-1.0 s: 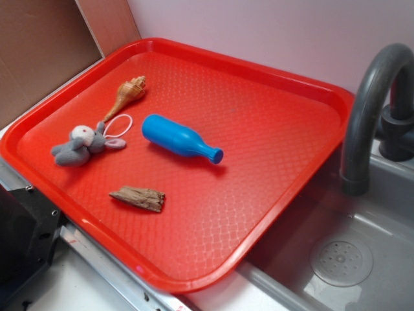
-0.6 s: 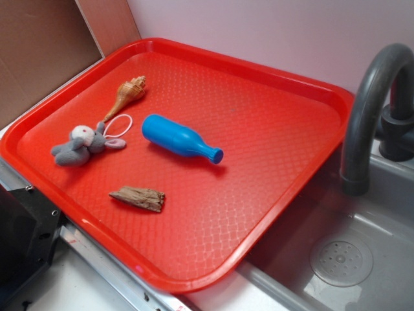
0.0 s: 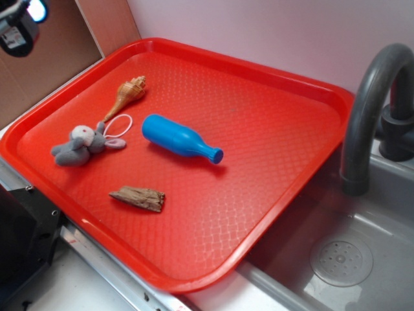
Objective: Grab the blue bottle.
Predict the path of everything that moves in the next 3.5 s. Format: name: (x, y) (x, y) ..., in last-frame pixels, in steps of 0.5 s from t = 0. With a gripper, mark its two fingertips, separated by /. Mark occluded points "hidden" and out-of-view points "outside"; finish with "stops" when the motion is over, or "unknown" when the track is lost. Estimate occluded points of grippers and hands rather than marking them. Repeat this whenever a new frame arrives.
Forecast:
blue plastic bottle: (179, 138) (179, 138) (179, 138) (179, 139) (176, 141) (158, 111) (131, 60) (109, 18)
robot's right gripper: (45, 24)/(38, 47) (122, 37)/(92, 70) (160, 75)/(125, 107) (179, 111)/(146, 144) (187, 132)/(159, 168) (186, 139)/(163, 168) (161, 98)/(152, 125) (97, 25)/(109, 36)

